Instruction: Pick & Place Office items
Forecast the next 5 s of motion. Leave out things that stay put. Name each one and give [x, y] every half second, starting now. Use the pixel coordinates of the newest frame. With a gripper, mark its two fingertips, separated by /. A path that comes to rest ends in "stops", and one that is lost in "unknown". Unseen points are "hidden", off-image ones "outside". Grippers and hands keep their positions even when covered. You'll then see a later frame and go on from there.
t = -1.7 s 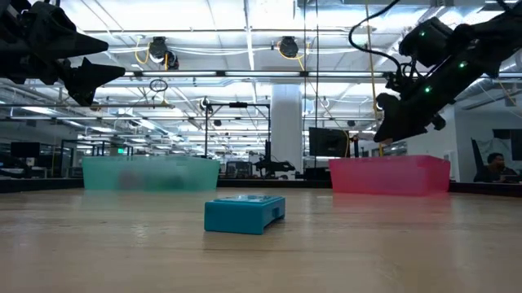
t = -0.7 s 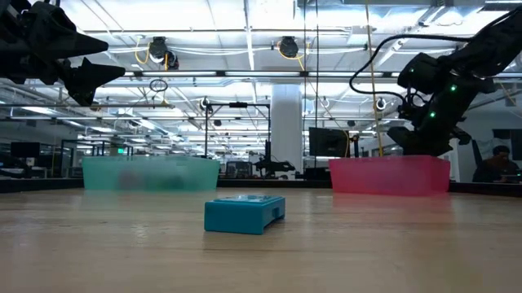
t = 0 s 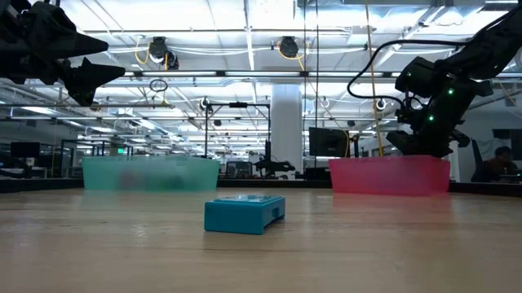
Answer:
teal whiteboard eraser: [245, 214] [245, 214] [245, 214] [245, 214] [245, 214] [245, 214] [240, 210] [234, 205] [228, 200] [247, 208] [260, 209]
robot's right gripper: [406, 168]/[418, 167] [402, 166]/[416, 166] [360, 141]/[369, 147] [331, 113]/[337, 123] [311, 60]/[309, 79] [265, 37]/[256, 67] [239, 139]/[217, 148] [227, 164]/[233, 152] [232, 173]/[239, 168] [248, 178]/[233, 174] [274, 155]/[243, 167]

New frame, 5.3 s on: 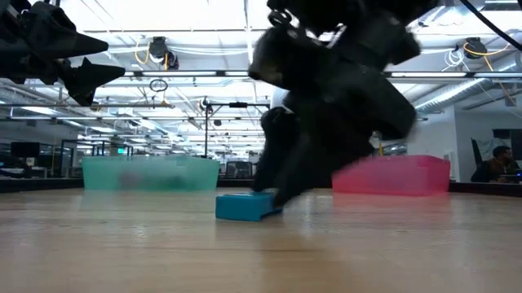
teal whiteboard eraser: [249, 206] [245, 207] [231, 206] [226, 206] [242, 179] [272, 135] [302, 90] [352, 88] [376, 119] [366, 133] [380, 150]
robot's right gripper: [270, 173]/[254, 171] [263, 175]/[243, 158] [251, 190]/[228, 179] [249, 187]/[236, 183] [254, 175]/[242, 176] [279, 102]/[267, 111] [305, 71]/[292, 83] [357, 80]/[348, 90] [381, 113]/[378, 119] [372, 132]/[376, 135] [385, 153]/[392, 155]

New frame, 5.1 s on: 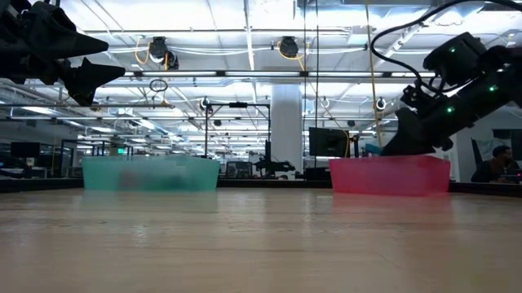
teal whiteboard eraser: [383, 153] [381, 186] stops
robot's right gripper: [383, 151]/[391, 153] [375, 139]/[385, 144] [373, 105]/[380, 116] [389, 94]/[393, 105] [398, 81]/[400, 93] [410, 67]/[404, 76] stops

